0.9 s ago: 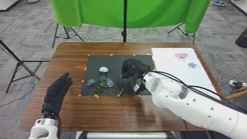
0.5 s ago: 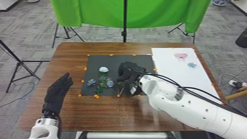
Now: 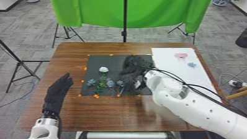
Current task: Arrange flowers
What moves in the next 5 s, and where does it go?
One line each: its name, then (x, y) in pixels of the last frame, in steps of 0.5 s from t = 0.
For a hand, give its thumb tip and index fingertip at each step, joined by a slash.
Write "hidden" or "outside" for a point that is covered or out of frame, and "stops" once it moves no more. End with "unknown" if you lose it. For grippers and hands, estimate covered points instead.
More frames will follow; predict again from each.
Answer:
light blue flower: (192, 65) hidden hidden (154, 60) (147, 66) (138, 73) stops
pink flower: (181, 56) (181, 56) (181, 56) (181, 56) (181, 56) (181, 56) hidden hidden (179, 57) (152, 74) (147, 78)
right robot hand: (120, 74)/(123, 68) (188, 57)/(177, 54) (191, 66)/(187, 63) (161, 63)/(162, 59) (147, 68)/(148, 63) (139, 76)/(139, 70) (165, 59)/(154, 54) (179, 59)/(178, 56) (176, 61)/(177, 56) (149, 77)/(151, 71) (144, 82)/(145, 76)

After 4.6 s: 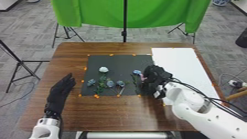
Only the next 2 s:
pink flower: (146, 78) (147, 79) (148, 79) (147, 81) (147, 84)
right robot hand: (143, 81)/(144, 75) (144, 82)/(146, 76) (146, 83)/(147, 77) (162, 67)/(163, 60) (181, 46)/(181, 39)

